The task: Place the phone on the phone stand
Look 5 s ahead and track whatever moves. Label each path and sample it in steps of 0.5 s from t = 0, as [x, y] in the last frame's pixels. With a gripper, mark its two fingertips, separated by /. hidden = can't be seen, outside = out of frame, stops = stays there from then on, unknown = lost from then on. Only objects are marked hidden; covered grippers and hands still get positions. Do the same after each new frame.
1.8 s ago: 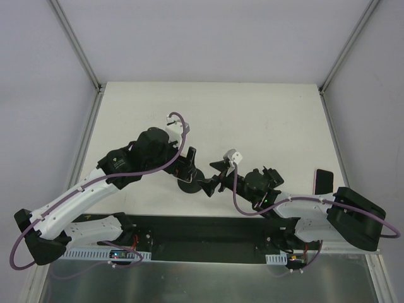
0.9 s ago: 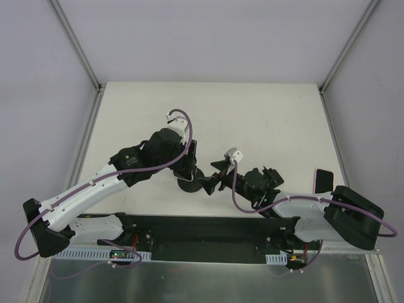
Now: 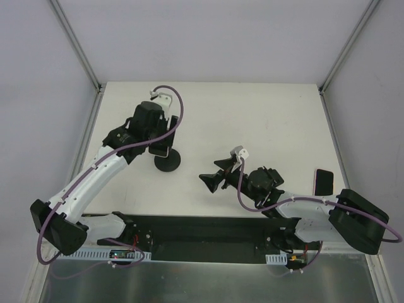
phone in cream case: [160, 141] [138, 100] [132, 83] [129, 79] stops
black round-base phone stand: [165, 155] [146, 115] [140, 99] [136, 94] stops
robot's left gripper: [153, 128]/[171, 134] [129, 85]/[146, 89] [126, 68]/[142, 72] [121, 67]/[137, 69] [115, 73]/[136, 71] [131, 95]/[149, 84] [169, 115]/[186, 114] [174, 119]/[189, 118] [176, 120]/[190, 117] stops
robot's right gripper: [200, 174]/[214, 162] [201, 175]/[214, 162] [200, 174]/[213, 163] [199, 174]/[212, 164] [197, 173]/[210, 164] [193, 170]/[207, 162] [194, 166]/[209, 160] [211, 153]/[231, 150] [272, 154]/[290, 165] [266, 170]/[275, 177] [262, 175]/[276, 184]

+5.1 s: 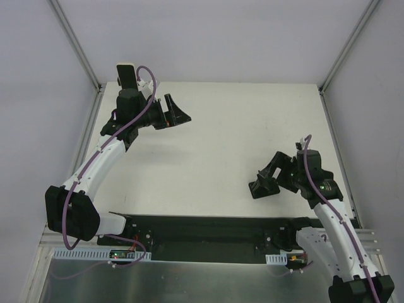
black folding phone stand: [264, 186] [264, 186] [261, 187] [241, 175] [233, 174] [227, 175] [227, 175] [227, 175] [228, 175] [230, 179] [230, 182]
robot's left gripper: [177, 120]/[190, 117] [177, 121]/[190, 118] [178, 121]/[191, 118] [174, 120]/[186, 115] [176, 120]/[188, 115] [187, 125]/[197, 121] stops
robot's right gripper: [261, 173]/[279, 181] [261, 178]/[274, 180] [257, 182]/[257, 182] [229, 161]/[235, 166] [212, 158]/[229, 159] [225, 166]/[242, 156] [220, 170]/[237, 157] [215, 166]/[232, 154] [216, 166]/[229, 157] [220, 172]/[233, 163] [223, 179]/[236, 172]

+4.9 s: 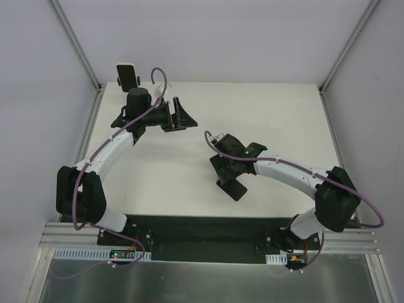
black folding phone stand: [231, 184] [225, 174] [225, 173] [224, 173] [225, 172] [225, 172] [227, 172] [231, 174] [226, 176] [222, 177] [222, 179]
robot's left gripper: [187, 126]/[197, 123] [195, 128]/[205, 127] [213, 145]/[220, 148] [206, 165]/[214, 171] [213, 163]/[218, 166] [217, 163]/[220, 165] [223, 163]/[223, 163] [224, 166]/[225, 166] [217, 168]/[218, 168] [219, 170]/[219, 170] [212, 172]/[218, 174]
robot's right gripper: [222, 179]/[236, 171] [217, 164]/[236, 161] [236, 170]/[256, 169] [236, 186]/[239, 186] [233, 184]/[233, 184] [230, 181]/[230, 181] [228, 179]/[228, 179] [228, 181]/[228, 181] [234, 186]/[234, 186] [231, 189]/[231, 189] [231, 192]/[231, 192]

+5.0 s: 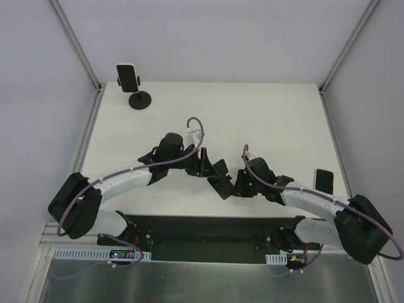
black folding phone stand: [222, 179] [222, 179] [222, 179] [221, 178] [202, 158] [192, 146] [187, 143] stops
robot's left gripper: [211, 171]/[218, 173] [194, 162]/[203, 170] [176, 168]/[187, 178] [174, 171]/[186, 180] [169, 167]/[182, 176] [155, 163]/[172, 168] [140, 154]/[163, 155] [156, 137]/[180, 135] [182, 142]/[204, 145] [180, 140]/[202, 145] [177, 136]/[199, 138]
robot's right gripper: [231, 192]/[233, 192] [227, 174]/[245, 167] [216, 177]/[233, 166] [212, 171]/[225, 162] [193, 141]/[208, 138] [184, 129]/[200, 128] [177, 133]/[198, 132] [216, 114]/[235, 113] [233, 121]/[249, 121] stops

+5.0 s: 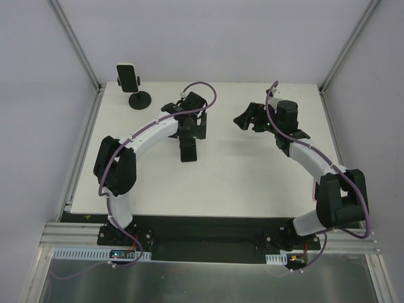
black folding phone stand: [187, 143] [187, 144] [187, 144] [187, 143] [168, 112] [163, 97] stops
robot's left gripper: [178, 136]/[199, 138] [178, 134]/[199, 134] [179, 133]/[198, 133] [181, 132]/[194, 132] [164, 104]/[178, 105] [157, 90]/[170, 91] [157, 88]/[170, 88] [153, 91]/[173, 90] [165, 104]/[185, 104] [189, 125]/[207, 129] [193, 128]/[210, 133]
robot's right gripper: [235, 119]/[250, 120] [234, 121]/[249, 122] [235, 122]/[249, 123] [235, 121]/[250, 123] [237, 121]/[251, 122] [235, 122]/[249, 125] [235, 122]/[248, 124] [233, 122]/[246, 125] [215, 130]/[230, 129] [302, 158]/[317, 175] [332, 181]/[338, 203]

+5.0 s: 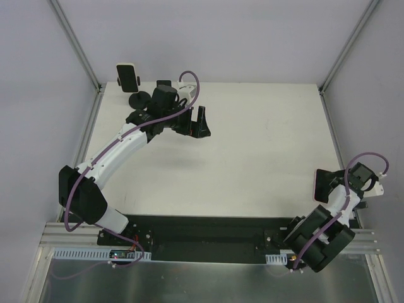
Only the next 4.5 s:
phone in pink case: [323, 186] [321, 184] [312, 177] [312, 177] [279, 168] [234, 149] [225, 150] [223, 154] [225, 158] [228, 158]
robot's left gripper: [194, 128]/[211, 133] [194, 129]/[211, 134] [194, 130]/[211, 135] [194, 130]/[211, 135] [194, 131]/[211, 135] [199, 135]/[210, 132] [211, 141]/[218, 138] [221, 145]/[221, 145] [224, 148]/[225, 149] [223, 141]/[226, 144]
robot's right gripper: [332, 181]/[338, 202] [327, 172]/[334, 192] [307, 166]/[320, 183] [308, 172]/[318, 183] [274, 165]/[289, 171] [225, 148]/[240, 147] [215, 151]/[230, 147] [214, 156]/[232, 148] [224, 169]/[234, 162] [226, 172]/[227, 171]

